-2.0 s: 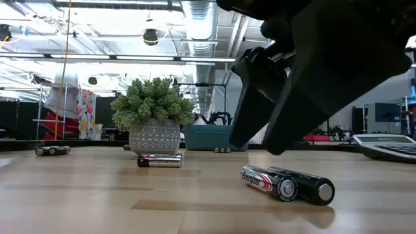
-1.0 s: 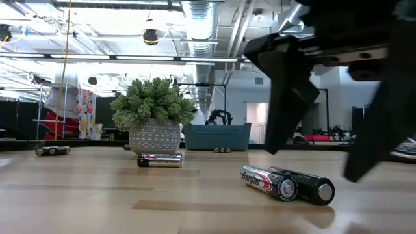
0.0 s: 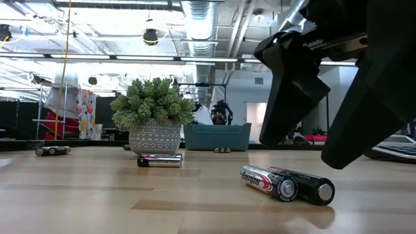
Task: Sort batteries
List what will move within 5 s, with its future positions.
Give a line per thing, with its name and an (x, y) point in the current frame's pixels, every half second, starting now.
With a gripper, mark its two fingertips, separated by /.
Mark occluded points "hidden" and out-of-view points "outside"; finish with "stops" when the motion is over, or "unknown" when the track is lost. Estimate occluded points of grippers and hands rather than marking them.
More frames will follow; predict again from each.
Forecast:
silver Energizer battery: (268, 183) (268, 183) (268, 183) (268, 183) (268, 183) (268, 183) (268, 183) (268, 183) (265, 183) (263, 182) (260, 181)
black and copper Duracell battery: (301, 186) (301, 186) (301, 186) (301, 186) (301, 186) (301, 186) (301, 186) (298, 185) (292, 183) stops
robot's right gripper: (335, 161)/(269, 142) (349, 168)/(263, 143) (328, 184)/(259, 151) (318, 219)/(251, 170) (302, 216)/(242, 172) (294, 213)/(238, 175) (276, 204)/(235, 175) (272, 202)/(235, 177) (266, 199)/(235, 178) (258, 188)/(229, 170) (269, 195)/(236, 174)

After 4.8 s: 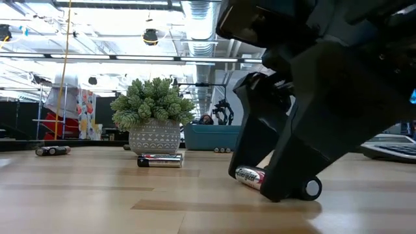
silver Energizer battery: (261, 181) (259, 181) (255, 179) (252, 171) (243, 117) (240, 12) hidden hidden hidden hidden hidden
robot's left gripper: outside outside outside outside outside outside outside (159, 2)/(159, 2) (176, 11)/(176, 11) (181, 13)/(181, 13) (182, 17)/(182, 17)
robot's right gripper: (266, 193)/(234, 173) (270, 194)/(239, 175) (264, 190)/(241, 175) (268, 183)/(242, 170) (261, 139)/(234, 135) outside/(234, 10) outside outside outside outside outside

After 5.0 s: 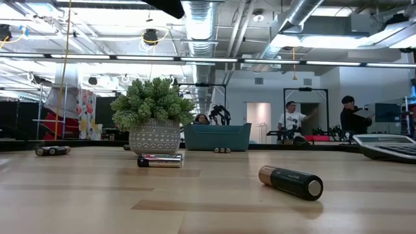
black and copper Duracell battery: (291, 183) (291, 183) (291, 183) (291, 183) (293, 182) (304, 182) (314, 176) (323, 168) (328, 125) hidden hidden
robot's left gripper: (182, 17)/(182, 17) (158, 69)/(158, 69) (179, 92)/(179, 92) (245, 103)/(247, 105) (285, 166)/(290, 178) (288, 187)/(293, 197) (285, 191)/(286, 195) (306, 177)/(308, 180) (320, 129)/(323, 130) (291, 71)/(293, 70) (239, 86)/(240, 85)
robot's right gripper: outside outside outside/(300, 9) outside outside outside outside outside outside outside outside

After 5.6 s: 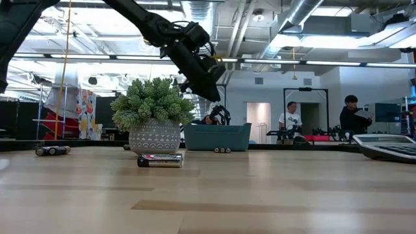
small silver battery: (216, 150) (216, 150) (216, 150) (216, 150) (216, 150) (216, 150) (216, 150) (214, 150) (212, 150) (209, 150) (204, 150)
robot's left gripper: (212, 99)/(215, 98) (214, 83)/(218, 81) (194, 62)/(197, 60) (161, 58)/(163, 55) (152, 52)/(153, 48) stops
robot's right gripper: outside outside (247, 47)/(251, 56) (226, 109)/(239, 115) (226, 132)/(242, 136) (226, 135)/(244, 138) (224, 141)/(242, 144) (224, 146)/(242, 149) (227, 149)/(244, 150) (234, 151)/(242, 151) (238, 152)/(238, 152)

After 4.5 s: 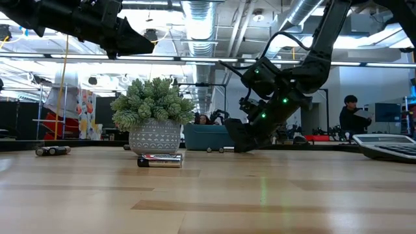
small silver battery: (209, 150) (204, 150) (199, 149) stops
small dark battery: (222, 150) (214, 150) (206, 150) stops
small black and copper battery: (231, 150) (226, 150) (221, 150) (220, 150) (220, 150) (220, 150) (221, 150) (221, 150) (222, 150) (214, 112) (208, 81)
robot's right gripper: (234, 151)/(242, 151) (238, 152)/(238, 152) (234, 147)/(236, 147) (226, 129)/(235, 129) (218, 129)/(228, 130) (214, 136)/(225, 137) (211, 151)/(223, 149) (220, 154)/(222, 153) (220, 151)/(222, 151) (214, 115)/(216, 115) (206, 71)/(206, 72)

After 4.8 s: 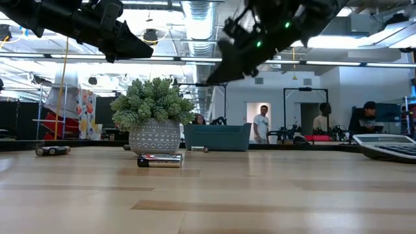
robot's left gripper: (151, 54)/(152, 51) (151, 54)/(152, 51) (151, 54)/(153, 51) (151, 54)/(152, 51) (151, 54)/(152, 51) (151, 54)/(152, 51) (150, 58)/(151, 55) (149, 59)/(151, 56) (147, 66)/(148, 63) (146, 63)/(146, 60) (146, 63)/(146, 59)
robot's right gripper: (208, 81)/(209, 81) (207, 74)/(207, 74) (224, 91)/(225, 91) (214, 104)/(218, 104) (207, 102)/(217, 104) (206, 109)/(216, 108) (208, 122)/(217, 121) (202, 118)/(207, 117) (181, 78)/(184, 90) (137, 119)/(148, 124) (146, 143)/(157, 143)

